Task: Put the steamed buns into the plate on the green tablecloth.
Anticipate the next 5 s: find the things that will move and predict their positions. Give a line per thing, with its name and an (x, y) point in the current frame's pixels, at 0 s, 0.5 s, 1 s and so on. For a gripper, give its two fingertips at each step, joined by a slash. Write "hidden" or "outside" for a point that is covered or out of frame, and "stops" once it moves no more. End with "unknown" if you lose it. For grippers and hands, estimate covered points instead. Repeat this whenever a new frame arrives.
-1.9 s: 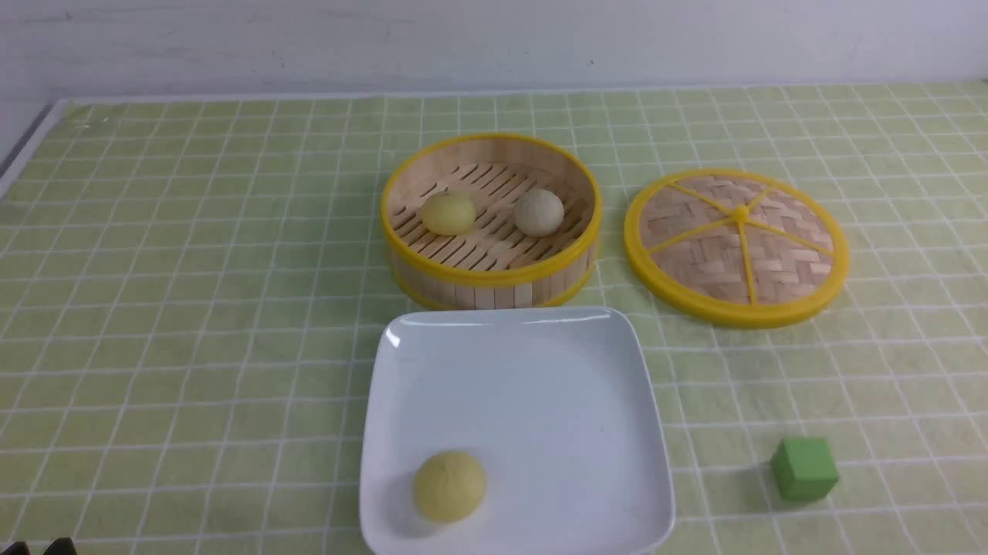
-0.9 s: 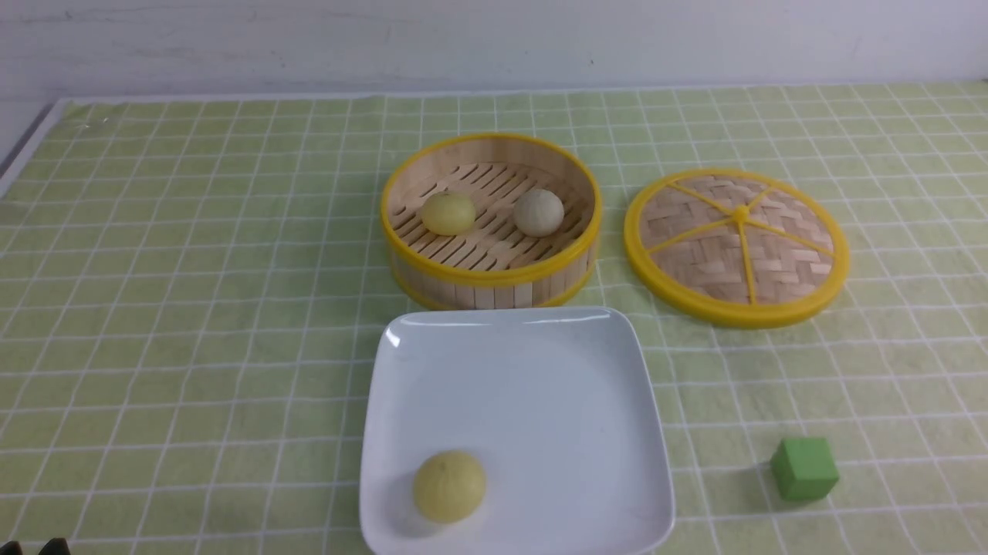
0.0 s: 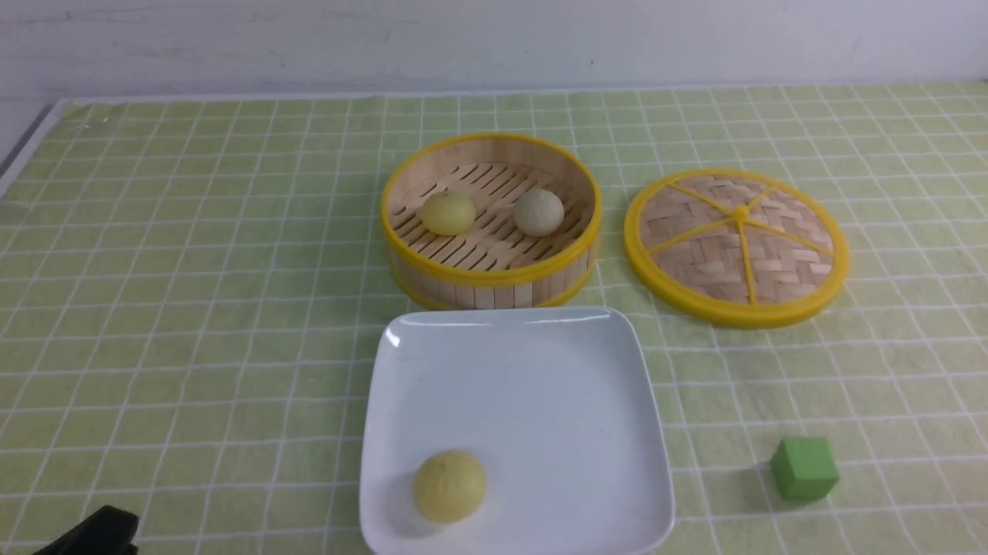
white steamed bun: (537, 213) (537, 213) (537, 213) (537, 213) (537, 213) (542, 216) (585, 211) (590, 394) stops
robot's left gripper: (110, 551)/(112, 524) (14, 440)/(15, 439) (172, 508)/(185, 504) (193, 501)/(245, 485) (196, 500)/(249, 483) (197, 491)/(249, 473) (197, 488)/(249, 470) (192, 463)/(243, 447) (247, 339)/(248, 339) (382, 185)/(408, 181) (427, 210)/(465, 213)
robot's right gripper: outside outside outside (754, 397)/(776, 400) (567, 218)/(596, 215) (537, 227)/(548, 226) (597, 213)/(600, 212) (576, 395)/(615, 384) (805, 269)/(805, 269) (798, 310)/(799, 310) (766, 314)/(768, 314)

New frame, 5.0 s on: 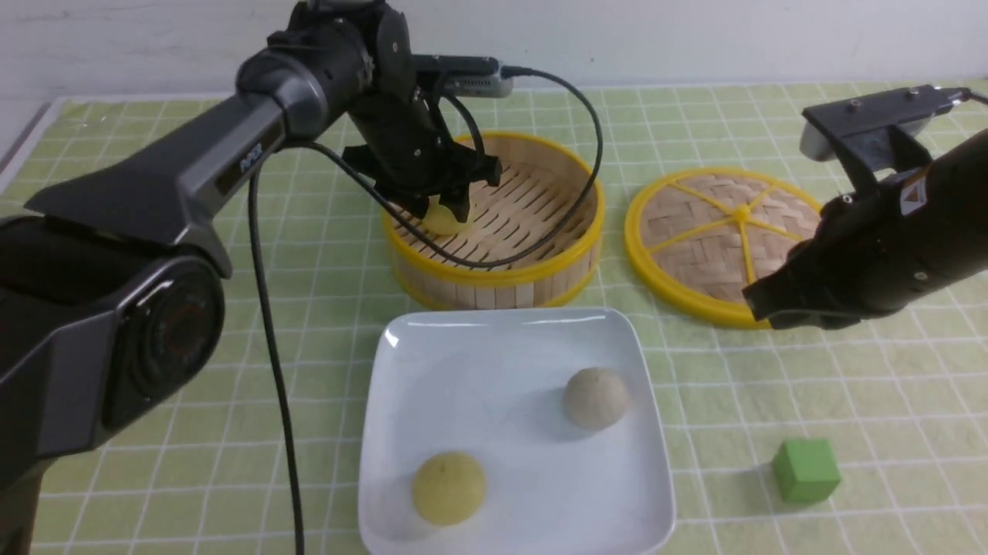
yellow steamed bun: (445, 213) (429, 171) (463, 384) (477, 418) (477, 412) stops
robot's left gripper: (427, 210)/(465, 213) (423, 166)/(426, 166) (452, 374)/(459, 376) (443, 355)/(501, 369) (445, 311)/(445, 311) (441, 309)/(441, 309) (427, 288)/(428, 288) (260, 223)/(262, 224) (172, 336)/(175, 337) (131, 478)/(136, 480) outside/(0, 520)
robot's right gripper: (766, 314)/(768, 314) (759, 328)/(761, 328) (787, 361)/(792, 360) outside outside outside outside outside stops

